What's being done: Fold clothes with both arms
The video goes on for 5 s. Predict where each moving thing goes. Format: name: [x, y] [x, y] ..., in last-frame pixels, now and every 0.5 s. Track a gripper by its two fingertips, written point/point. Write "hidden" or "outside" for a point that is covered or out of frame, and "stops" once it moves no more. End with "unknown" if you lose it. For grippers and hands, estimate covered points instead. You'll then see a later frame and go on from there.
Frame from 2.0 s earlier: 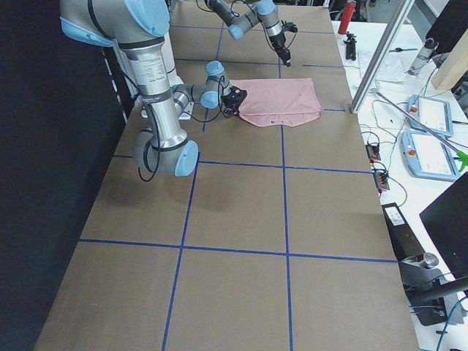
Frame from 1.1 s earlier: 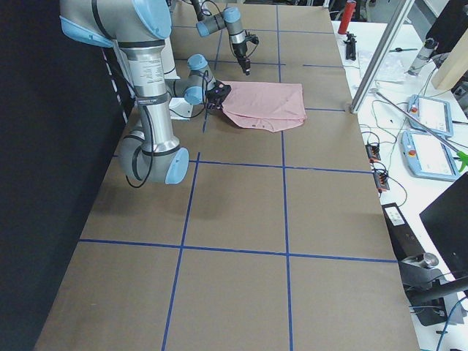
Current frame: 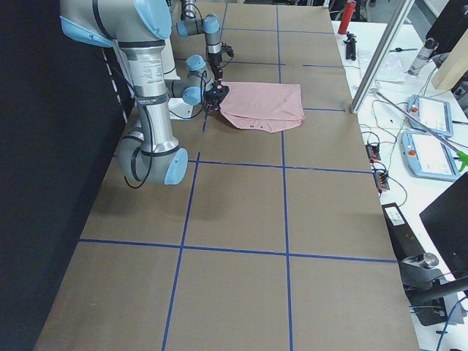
robot's left gripper: [217, 81]/[220, 85] [214, 82]/[216, 85] [214, 84]/[215, 84] [213, 80]/[213, 80] [215, 65]/[215, 65] [248, 63]/[248, 63] [265, 69]/[265, 69] [273, 75]/[273, 75] [291, 73]/[293, 74] [288, 62]/[291, 64] [287, 25]/[285, 29]
robot's right gripper: [220, 110]/[219, 111] [220, 110]/[219, 110] [220, 110]/[219, 110] [219, 108]/[218, 109] [221, 97]/[220, 98] [258, 94]/[257, 95] [275, 99]/[274, 100] [280, 107]/[280, 108] [305, 119]/[299, 127] [317, 125]/[309, 139] [335, 169]/[334, 190]

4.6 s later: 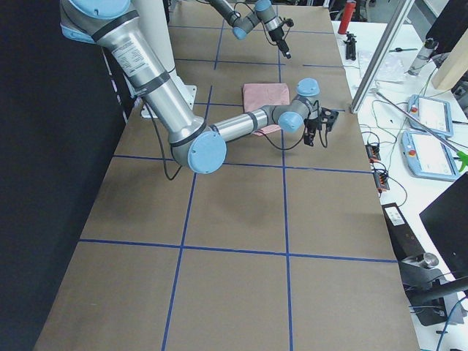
robot's left gripper: [287, 58]/[290, 60] [287, 18]/[285, 23] outside outside outside outside outside outside outside/[252, 2] outside/[254, 3] outside/[258, 2]
robot's right gripper: [319, 130]/[311, 145] [337, 175]/[337, 197] [314, 221]/[323, 249] [263, 216]/[271, 242] [254, 217]/[262, 243] [251, 218]/[258, 244] [250, 219]/[257, 244] [248, 218]/[255, 244] [250, 217]/[259, 242] [256, 213]/[267, 237] [256, 212]/[267, 236]

